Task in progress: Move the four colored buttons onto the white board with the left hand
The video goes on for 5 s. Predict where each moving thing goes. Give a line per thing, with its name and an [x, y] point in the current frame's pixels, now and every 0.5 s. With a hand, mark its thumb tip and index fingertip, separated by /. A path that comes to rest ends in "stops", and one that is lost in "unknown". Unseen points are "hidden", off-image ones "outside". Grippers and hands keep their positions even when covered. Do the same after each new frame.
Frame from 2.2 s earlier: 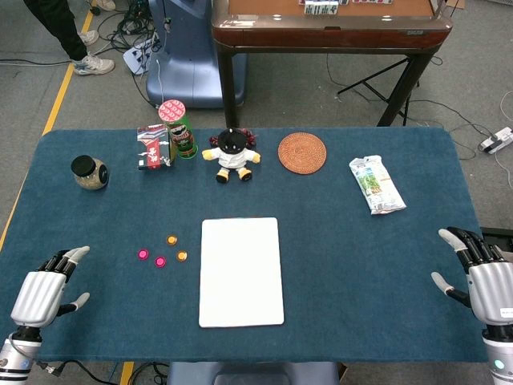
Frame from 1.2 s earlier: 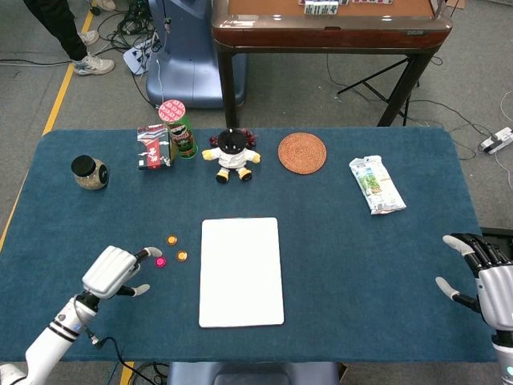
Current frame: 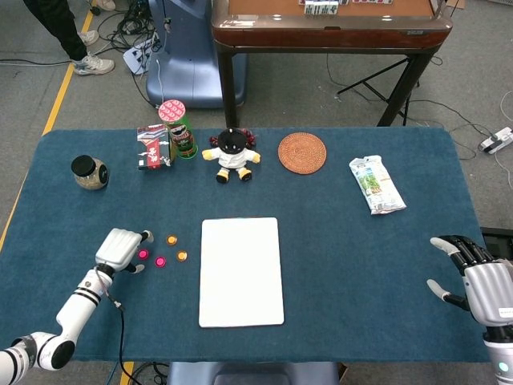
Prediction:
pink round button: [143, 254] [143, 254] [143, 254] [143, 254] [143, 254] [144, 252] [145, 252] [174, 263] [203, 279] [218, 288] [222, 286]
left hand: [143, 266]/[150, 241] [140, 263]/[146, 242] [139, 261]/[144, 243] [139, 261]/[143, 245] [140, 261]/[143, 245] [141, 258]/[144, 245] [142, 258]/[145, 245] [170, 269]/[175, 256] [198, 284]/[205, 272] [209, 295]/[224, 275] [199, 289]/[219, 262]

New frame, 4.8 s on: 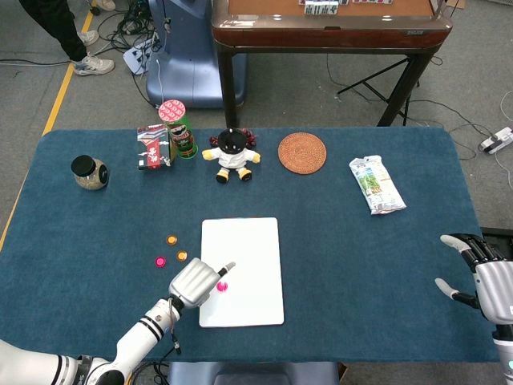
pink round button: [160, 261] hidden hidden [160, 261] [160, 261] [160, 261] [161, 261] [166, 262] [185, 262] [204, 263] [212, 264]
left hand: [208, 295]/[234, 264] [184, 280]/[196, 260] [165, 273]/[175, 254] [158, 269]/[166, 253] [157, 268]/[163, 254] [155, 268]/[162, 254] [156, 268]/[163, 255] [163, 267]/[169, 255] [181, 269]/[187, 256] [199, 270]/[206, 257] [207, 271]/[215, 258]

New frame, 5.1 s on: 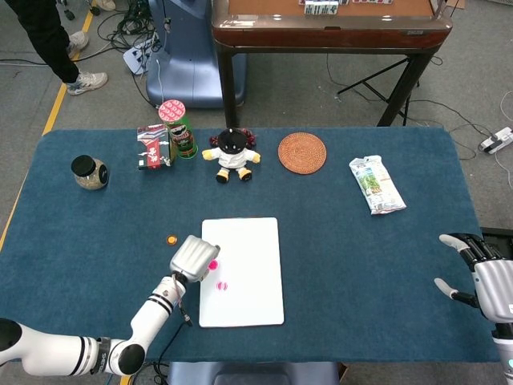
orange round button: hidden hidden hidden [182, 256] [182, 256] [182, 256] [182, 256] [182, 256] [183, 256] [199, 256] [222, 259]
left hand: [208, 271]/[215, 258] [208, 271]/[223, 242] [188, 266]/[197, 246] [180, 265]/[189, 248] [179, 264]/[187, 248] [181, 263]/[187, 248] [179, 263]/[185, 249] [178, 262]/[184, 249] [179, 262]/[185, 249] [195, 262]/[201, 249] [217, 265]/[224, 252]

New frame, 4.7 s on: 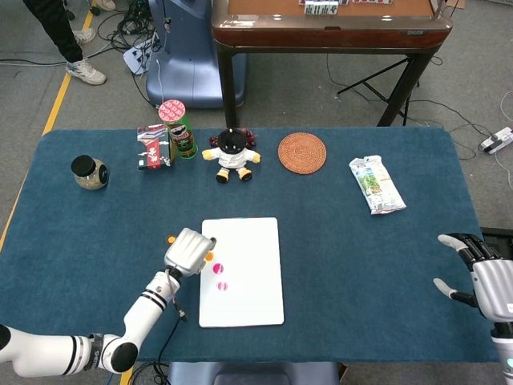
orange round button: [208, 257] [231, 261] [248, 263] [250, 260] stops
left hand: [204, 263]/[211, 249] [226, 266]/[233, 253] [244, 269]/[252, 256] [242, 268]/[257, 241] [222, 262]/[238, 231] [186, 252]/[197, 228] [175, 251]/[183, 230] [173, 249]/[180, 231] [172, 248]/[177, 231] stops
right hand: [434, 279]/[439, 237] [441, 279]/[446, 236] [448, 278]/[457, 235] [450, 278]/[459, 234] [448, 278]/[456, 235] [442, 278]/[448, 235] stops

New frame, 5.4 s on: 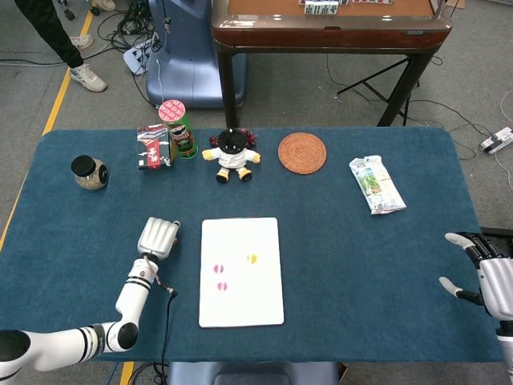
orange round button: [172, 240] [172, 240] [174, 240] [193, 251] [215, 264] hidden hidden hidden [253, 276] stops
left hand: [170, 246]/[174, 233] [170, 246]/[174, 233] [172, 247]/[177, 233] [189, 257]/[196, 243] [215, 272]/[223, 259] [238, 281]/[246, 269] [244, 281]/[252, 268] [248, 282]/[260, 266] [242, 280]/[259, 255] [215, 273]/[230, 244] [173, 265]/[187, 236]
right hand: [440, 278]/[446, 235] [440, 278]/[446, 235] [441, 278]/[446, 235] [442, 278]/[447, 235] [443, 277]/[450, 234] [447, 277]/[455, 233] [450, 277]/[459, 233] [451, 277]/[460, 233] [451, 277]/[459, 233] [447, 278]/[455, 234] [441, 278]/[447, 235]

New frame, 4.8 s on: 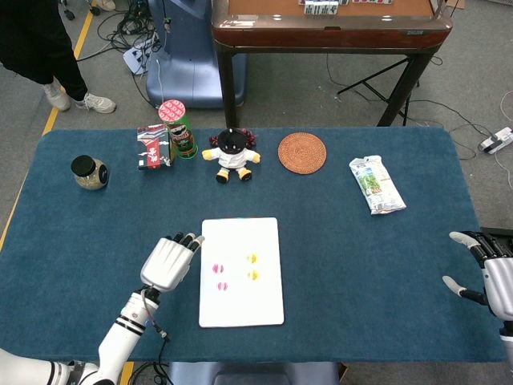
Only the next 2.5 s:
left hand: [188, 267]/[203, 237] [149, 262]/[163, 234] [121, 271]/[133, 242] [97, 277]/[105, 246] [85, 280]/[90, 249] [82, 280]/[87, 249]
right hand: [444, 278]/[450, 234] [437, 278]/[442, 235] [433, 278]/[436, 235] [429, 278]/[432, 236] stops

